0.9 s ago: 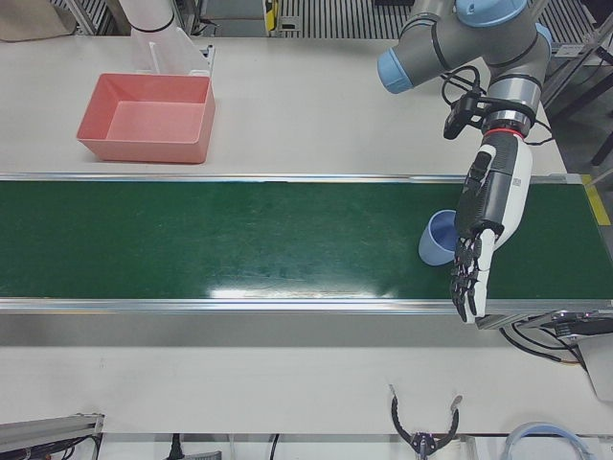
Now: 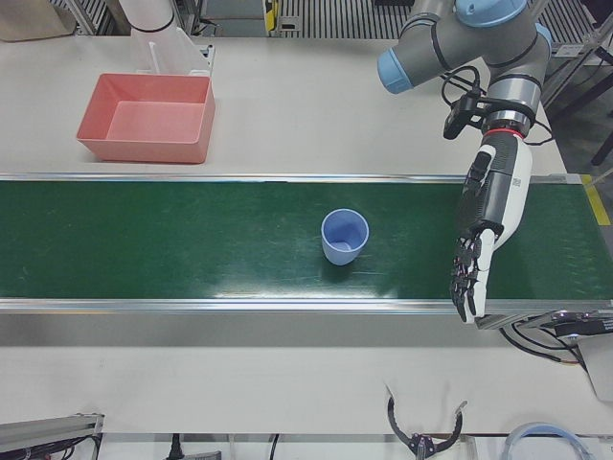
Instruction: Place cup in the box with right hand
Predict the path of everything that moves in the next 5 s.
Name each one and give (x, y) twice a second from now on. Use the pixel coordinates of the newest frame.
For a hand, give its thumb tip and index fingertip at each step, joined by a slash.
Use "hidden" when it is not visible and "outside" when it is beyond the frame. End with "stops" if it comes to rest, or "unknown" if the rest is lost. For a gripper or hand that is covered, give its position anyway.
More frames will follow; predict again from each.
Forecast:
blue plastic cup: (344, 236) (286, 236) (227, 236) (166, 236) (106, 235) (48, 235) hidden hidden hidden hidden hidden

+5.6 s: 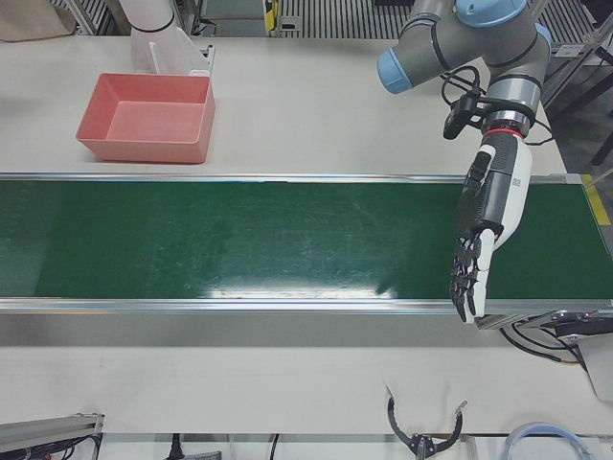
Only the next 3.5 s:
blue plastic cup: hidden (12, 68) (42, 84) (81, 105) (120, 125) (127, 130) stops
left robot hand: outside (21, 41)/(11, 73) (36, 34)/(31, 76) (56, 25)/(58, 80) (77, 16)/(86, 84) outside outside outside

